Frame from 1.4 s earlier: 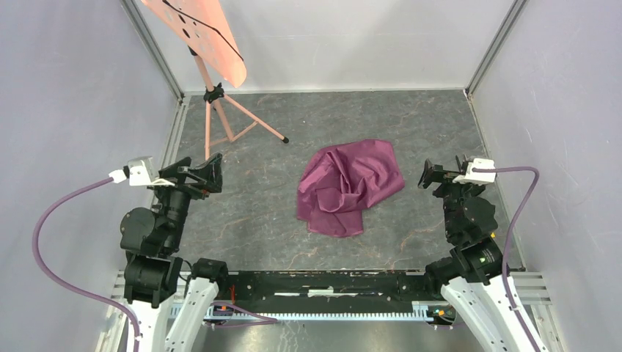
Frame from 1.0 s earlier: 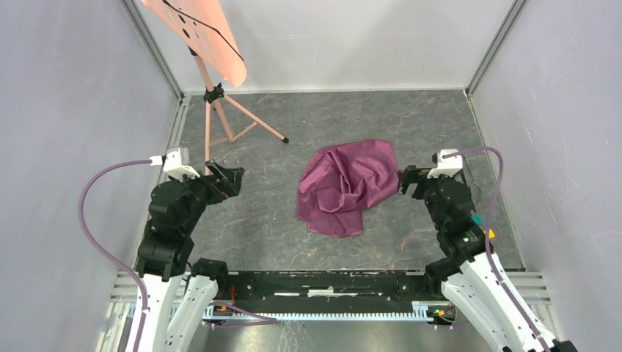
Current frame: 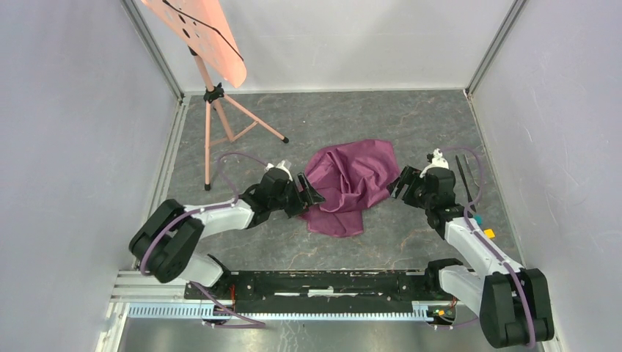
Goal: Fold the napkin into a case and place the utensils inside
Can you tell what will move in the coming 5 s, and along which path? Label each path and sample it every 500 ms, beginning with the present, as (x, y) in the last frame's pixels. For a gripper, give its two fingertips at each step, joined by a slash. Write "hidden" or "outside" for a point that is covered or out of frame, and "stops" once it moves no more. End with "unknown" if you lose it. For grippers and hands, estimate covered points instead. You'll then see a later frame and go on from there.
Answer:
purple cloth napkin: (347, 185) (337, 184) (327, 183) (330, 195) (343, 208) (346, 203) (347, 203) (348, 203) (356, 181) (361, 160) (358, 155)
robot's left gripper: (309, 208)/(324, 200) (321, 202)/(331, 195) (319, 178)/(319, 178) (278, 175)/(278, 175) (290, 163)/(295, 161) (277, 188)/(298, 182) (294, 215)/(310, 209) (311, 197)/(322, 192) (297, 198)/(308, 192) (292, 196)/(310, 190) (311, 200)/(327, 194)
robot's right gripper: (387, 186)/(405, 193) (380, 194)/(390, 199) (378, 177)/(378, 177) (390, 176)/(390, 176) (384, 159)/(389, 160) (370, 180)/(388, 174) (365, 190)/(376, 184) (371, 187)/(372, 187) (378, 163)/(378, 163) (375, 115)/(387, 110) (364, 164)/(378, 161)

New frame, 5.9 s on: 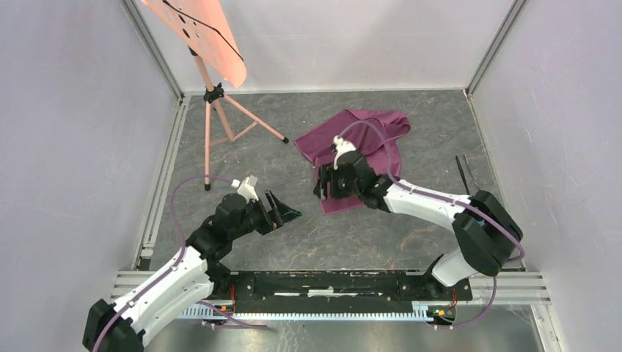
purple cloth napkin: (355, 157) (355, 157) (355, 158) (355, 158) (355, 158) (354, 158) (341, 160) (345, 175) (353, 180) stops
robot's left gripper: (286, 221)/(300, 214) (301, 217)/(314, 208) (331, 201)/(340, 195) (332, 201)/(341, 195) (330, 201)/(338, 196) (328, 201)/(337, 196) (304, 198)/(313, 192) (281, 216)/(293, 210) (288, 211)/(302, 203) (298, 213)/(313, 205) (297, 213)/(312, 206)
robot's right gripper: (316, 190)/(333, 187) (352, 155)/(363, 160) (359, 156)/(364, 160) (359, 152)/(366, 158) (356, 149)/(366, 156) (358, 151)/(360, 152) (387, 167)/(387, 167) (405, 207)/(411, 207) (376, 157)/(392, 154) (365, 152)/(379, 147) (366, 151)/(376, 146)

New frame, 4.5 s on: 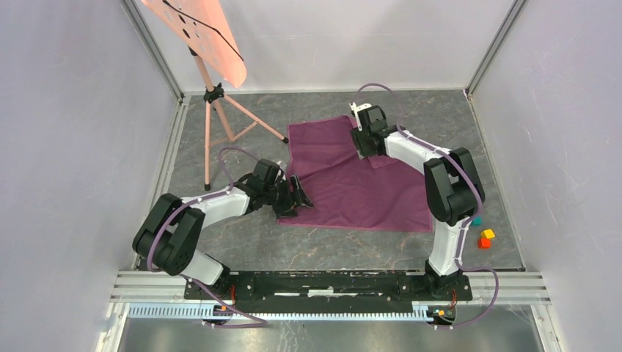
robot's right gripper: (364, 152)/(378, 147) (367, 151)/(377, 146) (371, 148)/(379, 143) (367, 149)/(376, 144) (368, 148)/(375, 144) (364, 155)/(375, 149) (371, 149)/(380, 145) (394, 105)/(408, 98) (399, 108)/(418, 95) (405, 98)/(423, 85) (385, 110)/(408, 103)

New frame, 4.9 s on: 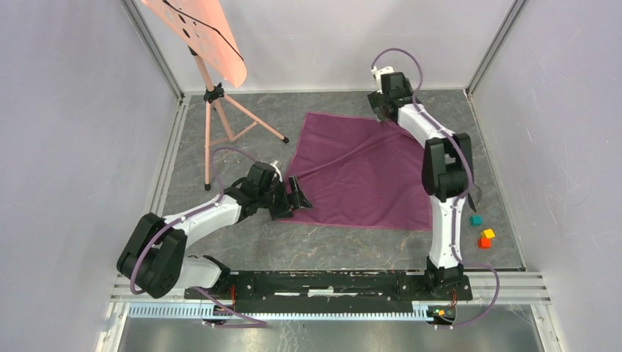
robot's left gripper: (294, 214)/(311, 207) (298, 216)/(315, 209) (309, 209)/(326, 203) (315, 210)/(331, 205) (311, 217)/(329, 214) (314, 212)/(332, 208) (313, 214)/(332, 211) (313, 212)/(332, 209) (308, 212)/(327, 209) (285, 207)/(306, 205) (279, 212)/(301, 209)
robot's right gripper: (387, 113)/(409, 104) (333, 111)/(350, 110) (315, 133)/(327, 133) (309, 123)/(319, 123) (322, 121)/(340, 120) (386, 127)/(408, 131) (395, 132)/(415, 137) (406, 119)/(425, 128) (421, 121)/(440, 132) (410, 197)/(433, 206) (427, 216)/(438, 224)

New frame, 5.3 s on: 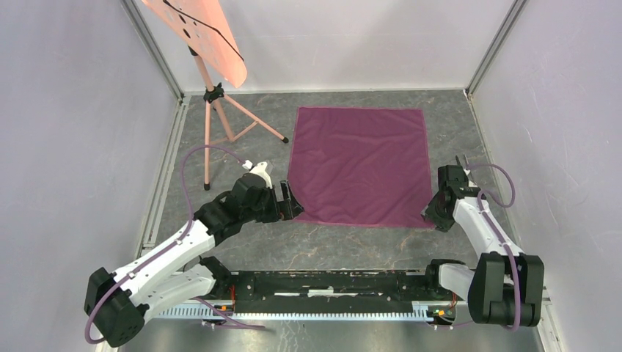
purple cloth napkin: (361, 168) (361, 168) (361, 168) (361, 168) (361, 167) (361, 167) (361, 167) (359, 170) (351, 182) (351, 210) (341, 205)
robot's left gripper: (279, 212)/(302, 209) (279, 211)/(301, 208) (278, 211)/(301, 207) (273, 214)/(296, 209) (275, 230)/(293, 220) (283, 221)/(295, 211) (283, 224)/(292, 216) (288, 214)/(288, 214) (261, 155)/(261, 155) (265, 131)/(265, 131) (277, 134)/(277, 134)
robot's right gripper: (427, 220)/(435, 227) (428, 222)/(436, 228) (426, 219)/(434, 225) (430, 218)/(430, 218) (426, 214)/(426, 214) (423, 213)/(423, 213) (427, 214)/(427, 214) (424, 203)/(424, 203) (469, 163)/(469, 163) (453, 138)/(453, 138) (417, 147)/(417, 147)

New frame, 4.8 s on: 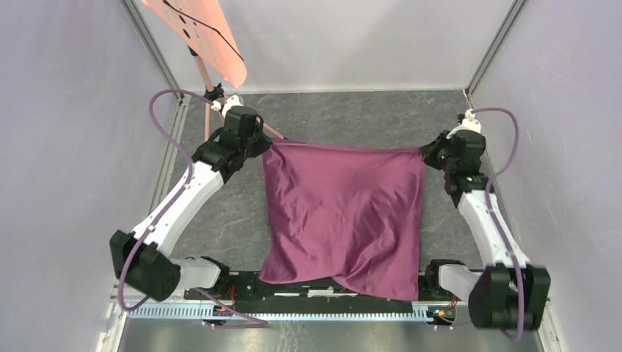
purple cloth napkin: (344, 218) (337, 185) (334, 190) (332, 195) stops
robot's left gripper: (270, 139)/(270, 139) (281, 131)/(281, 131) (270, 160)/(270, 160) (261, 195)/(261, 195) (258, 203)/(258, 203) (255, 205)/(255, 205) (254, 213)/(254, 213) (258, 213)/(258, 213) (256, 213)/(256, 213) (252, 215)/(256, 213) (252, 210)/(269, 201)
robot's right gripper: (424, 148)/(424, 148) (412, 140)/(412, 140) (397, 173)/(397, 173) (393, 210)/(393, 210) (391, 227)/(391, 227) (391, 231)/(391, 231) (388, 233)/(388, 233) (396, 225)/(396, 225) (394, 229)/(394, 229) (392, 235)/(394, 235) (388, 216)/(400, 217)

